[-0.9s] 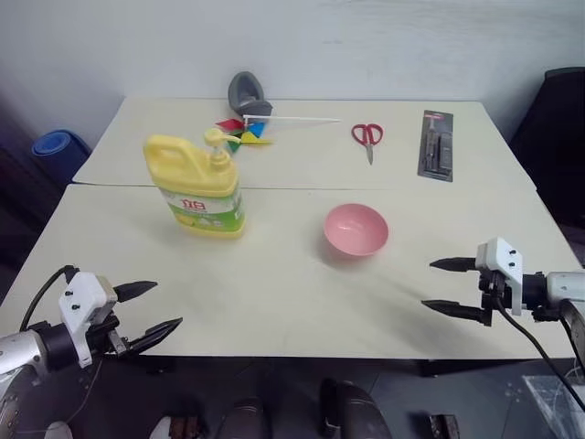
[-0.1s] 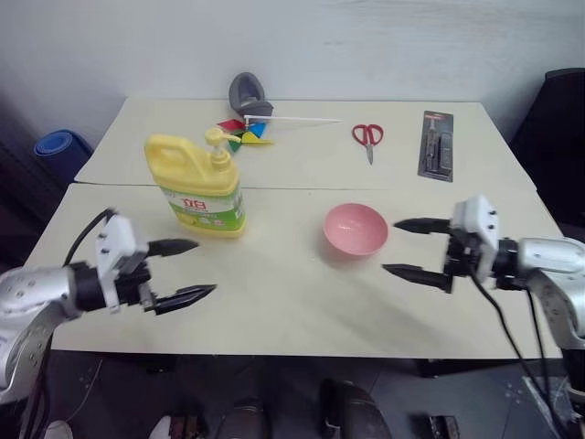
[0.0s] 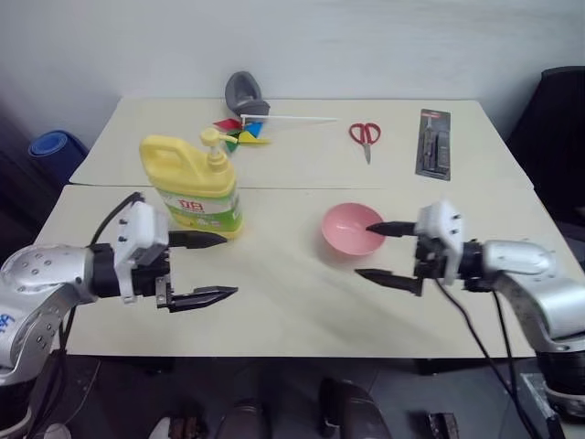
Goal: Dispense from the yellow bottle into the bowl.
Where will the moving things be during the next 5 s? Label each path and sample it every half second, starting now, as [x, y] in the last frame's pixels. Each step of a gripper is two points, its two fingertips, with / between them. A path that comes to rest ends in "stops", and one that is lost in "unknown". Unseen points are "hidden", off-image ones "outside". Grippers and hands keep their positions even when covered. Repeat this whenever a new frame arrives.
pink bowl: [353, 230] [352, 230] [348, 229] [351, 226] [324, 198] [265, 160] [247, 152] [232, 144] [228, 139] [230, 141] [232, 144]
left gripper: [229, 240]/[239, 289] [225, 249]/[224, 304] [210, 208]/[219, 257] [209, 205]/[220, 255] [172, 141]/[191, 187] [132, 77]/[134, 81] [155, 87]/[158, 92] [175, 103]/[178, 107] [188, 121]/[190, 125] [191, 126]/[193, 130] [187, 129]/[189, 133]
right gripper: [365, 229]/[354, 271] [336, 234]/[315, 264] [335, 234]/[317, 258] [335, 235]/[323, 247] [313, 214]/[304, 226] [257, 178]/[254, 193] [246, 173]/[242, 188] [236, 167]/[232, 183] [232, 163]/[229, 180] [234, 165]/[231, 181] [236, 168]/[233, 184]

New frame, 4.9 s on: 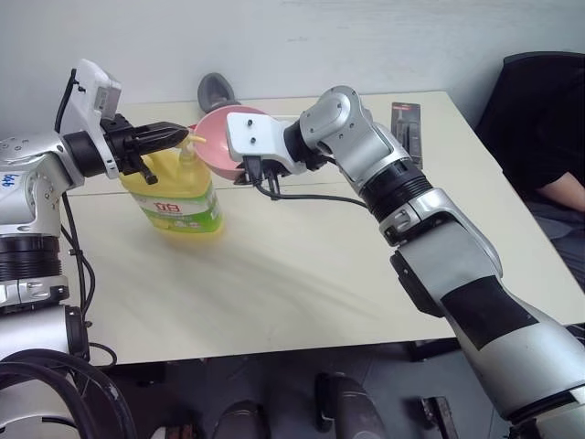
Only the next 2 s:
pink bowl: [231, 143] [234, 149] [256, 162] [283, 176] [314, 209]
left gripper: [187, 129]/[189, 133] [185, 130]/[187, 134] [177, 102]/[184, 117] [168, 66]/[182, 96] [178, 80]/[190, 134]
right gripper: [236, 166]/[233, 183] [238, 172]/[235, 188] [259, 182]/[255, 198] [286, 195]/[279, 210] [315, 225]/[308, 239]

